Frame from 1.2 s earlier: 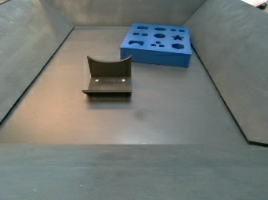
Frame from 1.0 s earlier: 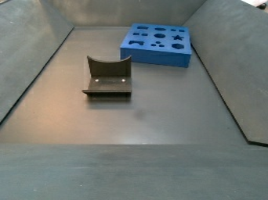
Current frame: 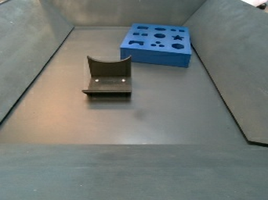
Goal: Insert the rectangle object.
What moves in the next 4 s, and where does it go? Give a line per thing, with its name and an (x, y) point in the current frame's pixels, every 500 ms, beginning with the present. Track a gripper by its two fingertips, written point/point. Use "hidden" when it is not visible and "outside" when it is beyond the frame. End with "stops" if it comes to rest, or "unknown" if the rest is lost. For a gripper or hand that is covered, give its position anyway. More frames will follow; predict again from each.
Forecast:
light blue rectangular peg: hidden hidden (146, 3) (145, 9) (144, 10) (143, 10) (143, 13) (144, 15) (146, 20)
robot gripper: outside outside outside (146, 7)/(146, 4) (144, 8)/(144, 5) (142, 8)/(142, 5) (142, 11)/(142, 8) (142, 14)/(142, 11) (145, 20)/(145, 17)

